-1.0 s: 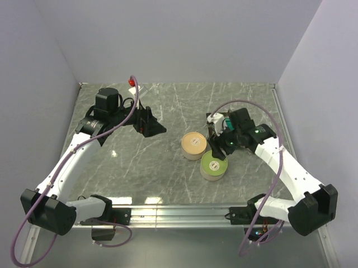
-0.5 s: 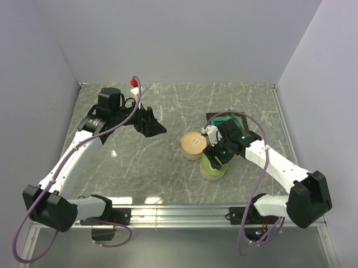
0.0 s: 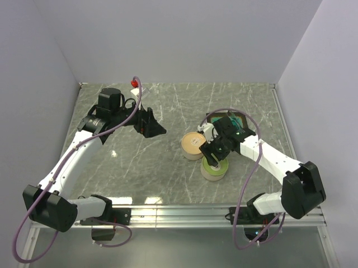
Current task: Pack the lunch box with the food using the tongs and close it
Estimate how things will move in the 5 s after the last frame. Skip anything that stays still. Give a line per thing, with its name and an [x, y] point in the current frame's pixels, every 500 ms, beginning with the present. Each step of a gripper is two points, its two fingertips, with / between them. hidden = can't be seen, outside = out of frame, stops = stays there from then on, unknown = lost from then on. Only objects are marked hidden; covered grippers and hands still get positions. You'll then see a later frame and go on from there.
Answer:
round container with orange lid: [194, 146] [194, 146] [194, 146] [194, 146] [194, 146] [194, 146] [194, 150] [191, 165] [191, 171] stops
round container with green lid: [214, 166] [214, 166] [214, 166] [214, 166] [214, 166] [214, 166] [215, 166] [217, 168] [218, 172] [218, 175] [218, 175]
robot's left gripper: [157, 122]/[166, 131] [157, 122]/[166, 131] [155, 122]/[165, 131] [158, 114]/[168, 122] [183, 119]/[189, 123] [190, 131]/[194, 134] [193, 138]/[195, 140] [191, 153]/[192, 155] [193, 158]/[195, 161] [187, 145]/[193, 153] [156, 100]/[168, 108]
robot's right gripper: [209, 164]/[217, 155] [206, 167]/[213, 157] [210, 163]/[218, 152] [230, 160]/[238, 150] [225, 150]/[232, 146] [220, 148]/[225, 144] [219, 151]/[223, 147] [221, 157]/[224, 153] [222, 166]/[224, 163] [220, 153]/[225, 147] [226, 126]/[239, 118]

